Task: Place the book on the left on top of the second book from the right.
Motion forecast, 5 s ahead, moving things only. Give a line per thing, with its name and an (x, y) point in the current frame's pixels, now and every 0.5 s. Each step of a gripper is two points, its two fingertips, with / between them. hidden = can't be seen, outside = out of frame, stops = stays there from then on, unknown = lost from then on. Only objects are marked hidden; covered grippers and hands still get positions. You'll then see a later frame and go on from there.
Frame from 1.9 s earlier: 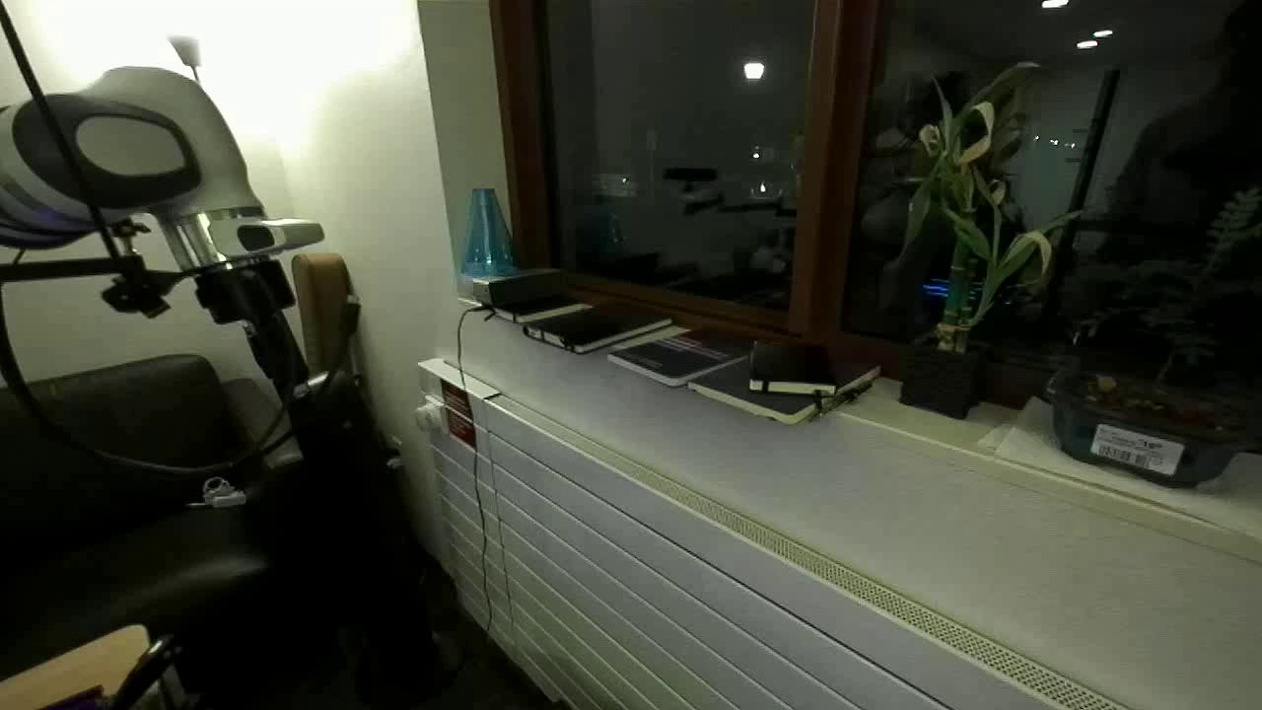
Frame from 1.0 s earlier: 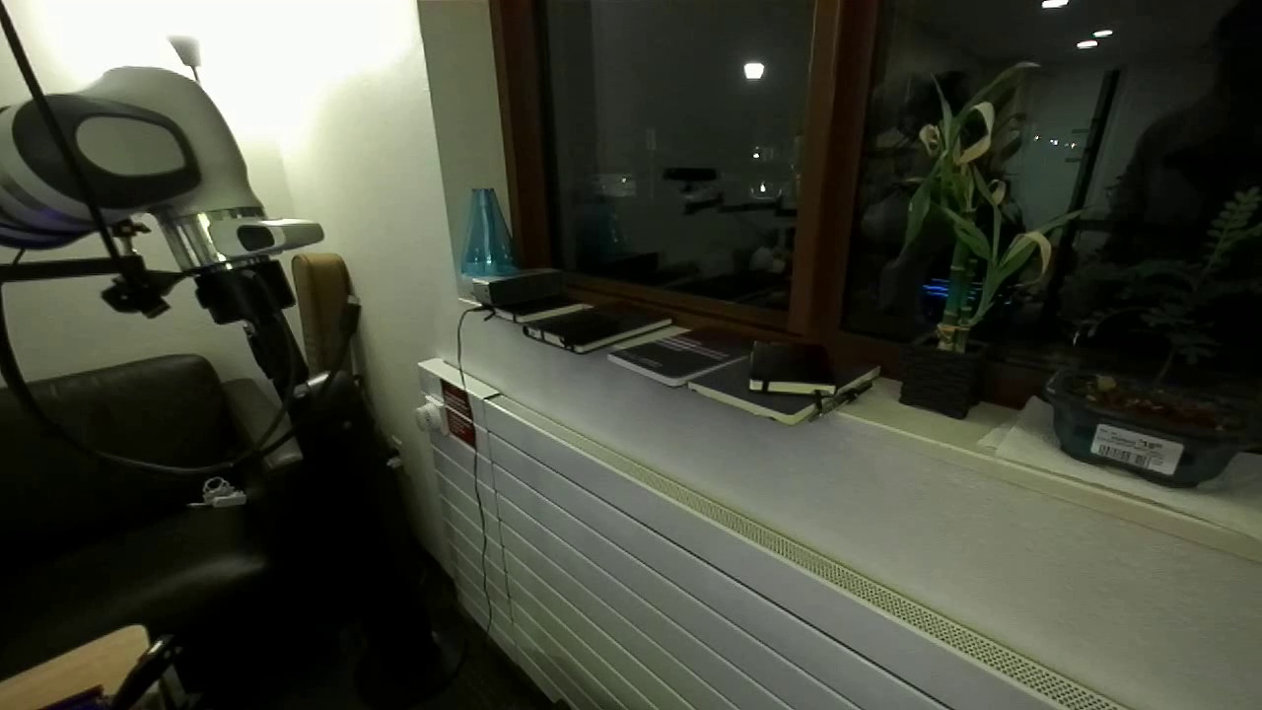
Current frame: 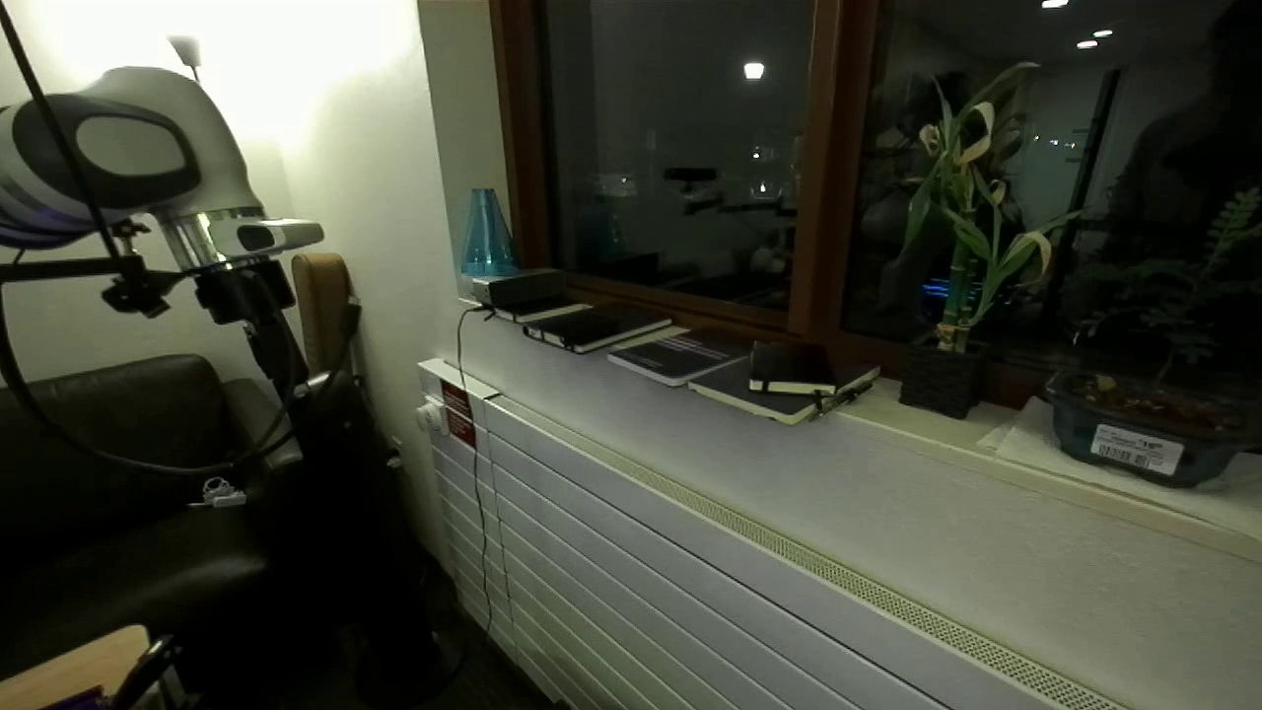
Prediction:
gripper: (309, 418)/(298, 407) (309, 418)/(298, 407) (320, 409)/(305, 404) (351, 379)/(328, 388) (407, 327)/(384, 357) (440, 311)/(425, 349) (474, 304)/(464, 343) (500, 294)/(493, 335) (501, 281)/(492, 320) (503, 280)/(489, 317) (514, 277)/(500, 316)

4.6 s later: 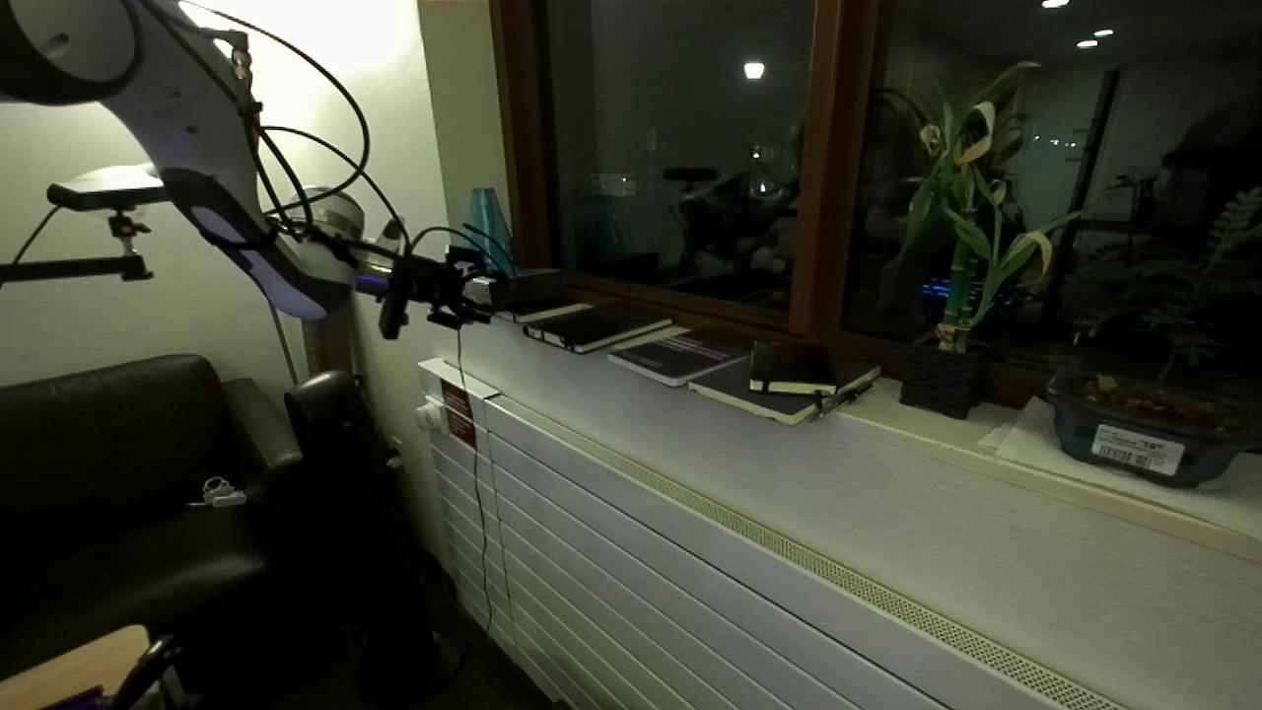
small black notebook: (540, 308) (540, 308) (540, 308) (540, 308) (540, 308) (539, 306) (542, 304) (536, 291) (530, 285) (524, 279) (524, 273)
gripper: (505, 279)/(491, 317) (515, 278)/(500, 317) (513, 288)/(497, 328) (517, 300)/(500, 341) (520, 304)/(507, 338) (522, 310)/(517, 324) (523, 306)/(521, 315) (522, 284)/(520, 293) (511, 260)/(509, 270) (502, 257)/(501, 268) (482, 267)/(481, 279)

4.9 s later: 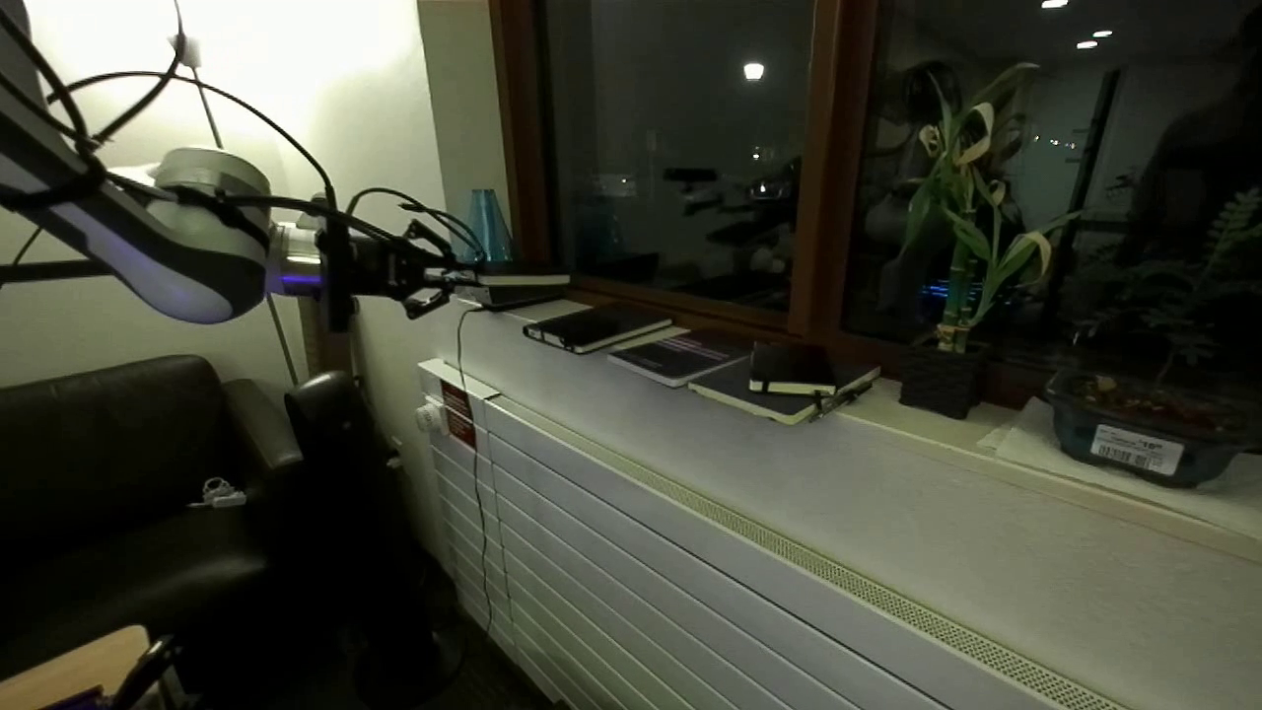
small black notebook: (519, 274) (558, 263) (597, 252) (635, 248) (654, 252) (652, 255) (658, 297) (663, 328) (664, 335) stops
gripper: (483, 267)/(483, 279) (508, 243)/(508, 256) (570, 234)/(569, 247) (612, 247)/(610, 261) (631, 250)/(629, 264) (631, 245)/(629, 259) (633, 281)/(631, 295) (654, 329)/(650, 343) (659, 333)/(654, 347) (642, 347)/(635, 358) (640, 334)/(631, 346)

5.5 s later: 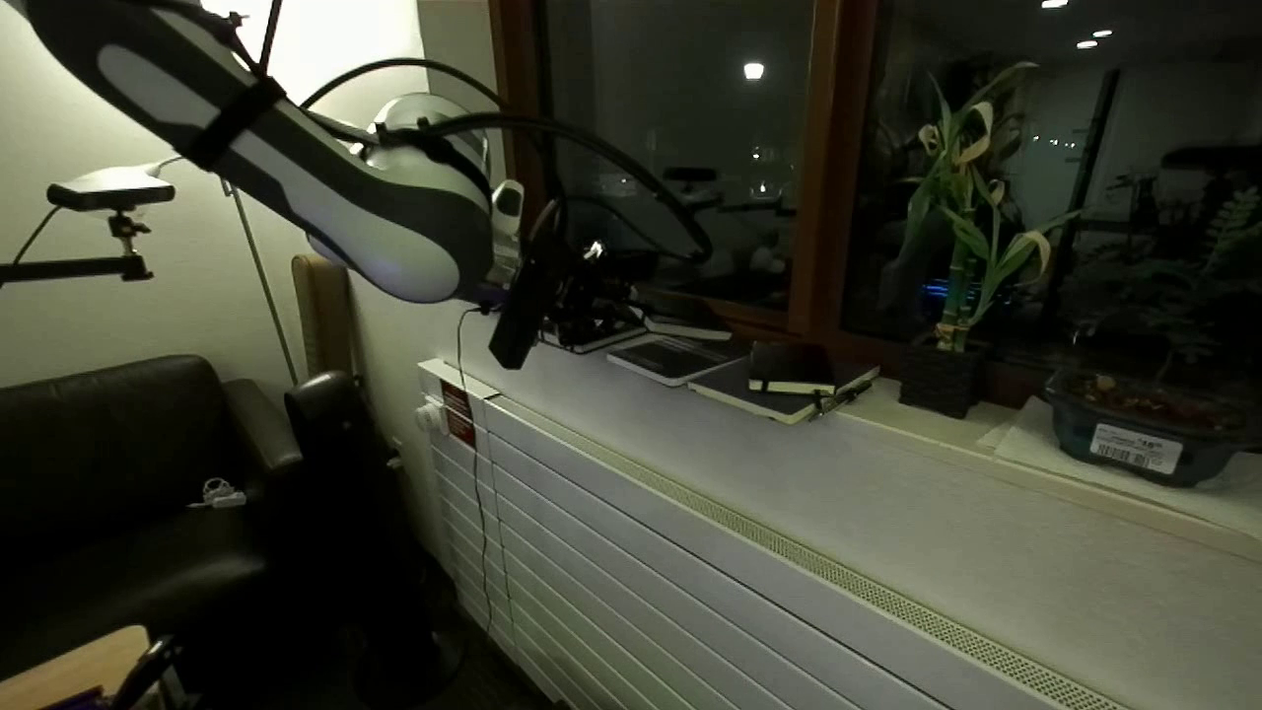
small black notebook: (676, 318) (678, 301) (689, 295) (700, 314) (694, 323) (678, 351) stops
gripper: (649, 308)/(643, 319) (653, 294)/(649, 306) (668, 280)/(665, 293) (684, 257)/(679, 285) (674, 245)/(663, 305) (608, 296)/(576, 357) (544, 360)/(490, 405) (481, 393)/(420, 412) (436, 386)/(383, 384) (380, 379)/(343, 355) (347, 366)/(325, 329)

